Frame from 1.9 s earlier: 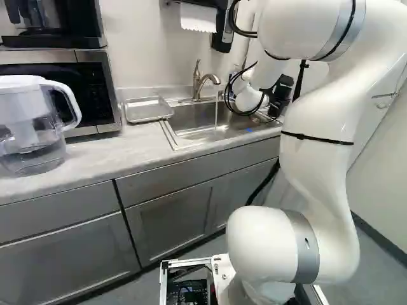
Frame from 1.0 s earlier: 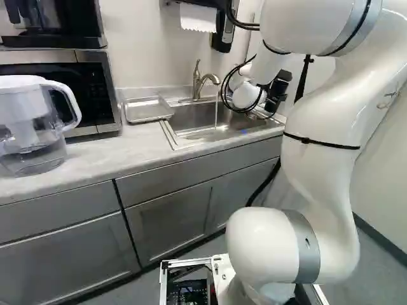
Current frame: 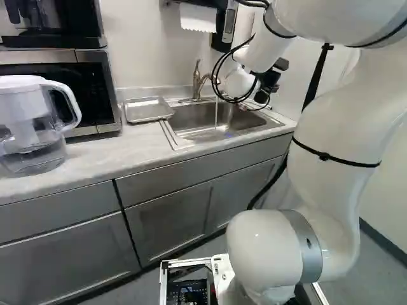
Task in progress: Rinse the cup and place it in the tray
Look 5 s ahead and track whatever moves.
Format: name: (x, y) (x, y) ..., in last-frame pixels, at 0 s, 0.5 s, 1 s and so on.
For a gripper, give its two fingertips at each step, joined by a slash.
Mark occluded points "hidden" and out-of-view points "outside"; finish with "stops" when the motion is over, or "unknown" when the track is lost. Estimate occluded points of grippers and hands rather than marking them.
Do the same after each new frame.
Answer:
dark blue cup: (263, 90) (253, 86) (241, 86) (238, 87) (236, 88) (232, 90) (226, 92) (220, 93) (217, 94) (215, 98) (215, 102)
robot gripper: (256, 83)/(270, 87) (245, 80)/(261, 83) (233, 79)/(249, 82) (230, 81)/(245, 83) (228, 82)/(244, 85) (225, 85)/(240, 86) (218, 86)/(233, 88) (212, 88)/(228, 88) (210, 90)/(225, 89) (208, 93)/(223, 93) (207, 97)/(223, 97)

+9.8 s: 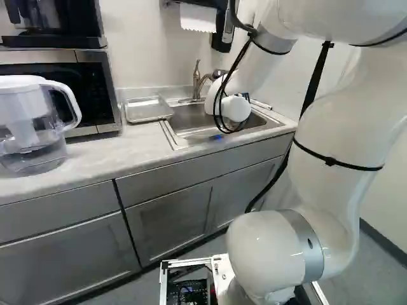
robot gripper: (211, 102)/(226, 102) (211, 102)/(226, 102) (211, 102)/(226, 102) (211, 102)/(226, 102) (211, 102)/(226, 102) (211, 102)/(226, 102) (211, 102)/(226, 102) (209, 102)/(225, 102) (207, 102)/(222, 102) (200, 102)/(215, 102) (193, 101)/(208, 101)

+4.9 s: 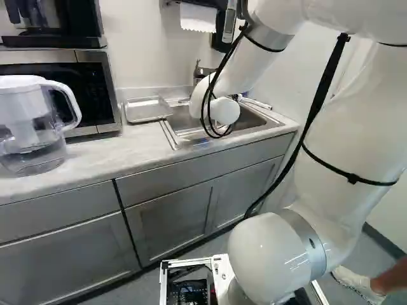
dark blue cup: hidden hidden hidden hidden hidden (177, 92) (176, 90) (175, 89) (174, 87) (174, 85) (174, 83)
robot gripper: (194, 102)/(209, 102) (187, 97)/(202, 97) (180, 93)/(196, 92) (175, 89)/(191, 89) (174, 86)/(189, 90) (175, 84)/(187, 92) (176, 81)/(185, 93) (177, 79)/(183, 93) (178, 78)/(182, 93) (180, 77)/(180, 93) (181, 77)/(177, 92)

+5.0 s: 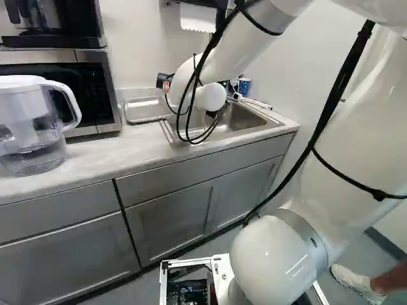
dark blue cup: (174, 83) (173, 82) (173, 81) (173, 82) (174, 84) (174, 86) (175, 87) (175, 89) (176, 91) (178, 92) (179, 93)
robot gripper: (181, 77)/(177, 92) (182, 77)/(176, 91) (183, 78)/(175, 91) (182, 77)/(176, 91) (181, 77)/(178, 92) (179, 77)/(181, 93) (177, 78)/(183, 93) (177, 80)/(184, 93) (175, 82)/(186, 93) (174, 84)/(187, 92) (172, 87)/(188, 90)

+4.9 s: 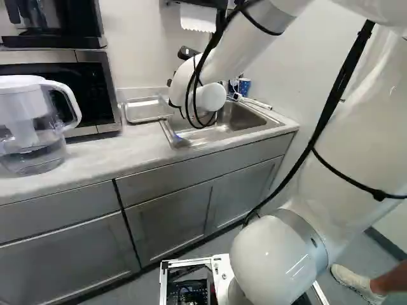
dark blue cup: (179, 93) hidden hidden hidden hidden hidden hidden hidden hidden hidden (152, 98)
robot gripper: (174, 86)/(189, 90) (168, 88)/(183, 90) (162, 90)/(178, 90) (156, 91)/(172, 90) (150, 94)/(167, 93) (144, 97)/(161, 95) (141, 97)/(164, 95) (138, 97)/(167, 95) (139, 92)/(169, 90) (141, 87)/(171, 85) (142, 83)/(172, 81)

